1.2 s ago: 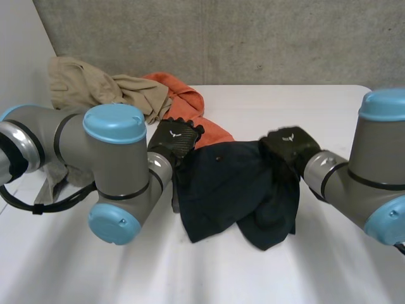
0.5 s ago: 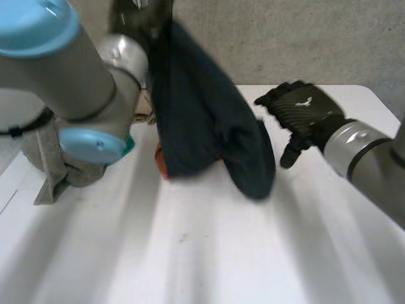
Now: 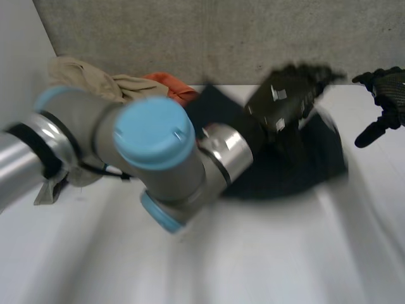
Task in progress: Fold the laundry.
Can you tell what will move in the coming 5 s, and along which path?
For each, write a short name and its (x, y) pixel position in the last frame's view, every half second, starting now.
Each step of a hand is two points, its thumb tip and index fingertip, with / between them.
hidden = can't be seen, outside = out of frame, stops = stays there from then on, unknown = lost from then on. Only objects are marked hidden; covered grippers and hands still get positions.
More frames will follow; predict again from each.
dark navy shorts: (263, 146) (247, 196) (248, 192) (261, 176) (271, 142) (251, 95) (231, 47) (230, 125) (228, 203) (227, 222) (225, 227)
left robot hand: (299, 166)/(343, 76) (173, 132)/(186, 64) (122, 159)/(133, 104) (146, 158)/(159, 110) (180, 164)/(196, 128) outside outside outside (161, 291)/(166, 269) (180, 244)/(184, 222) (202, 186)/(207, 164)
right robot hand: (359, 144)/(353, 80) (308, 168)/(276, 110) (237, 149)/(222, 113) (242, 109)/(232, 92) (258, 82)/(246, 68) outside outside outside (332, 244)/(320, 223) (326, 244)/(313, 224) (319, 244)/(305, 226)

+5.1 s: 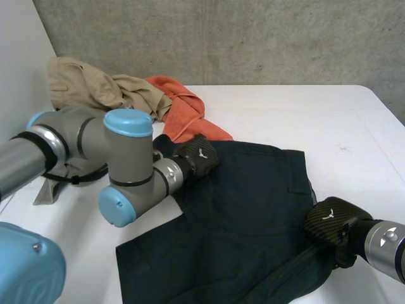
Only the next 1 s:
dark navy shorts: (225, 228) (216, 222) (212, 214)
left robot hand: (207, 174)/(212, 152) (143, 180)/(152, 142) (146, 250)/(152, 220)
right robot hand: (318, 244)/(304, 227) (301, 223)/(287, 205) (294, 195)/(283, 175)

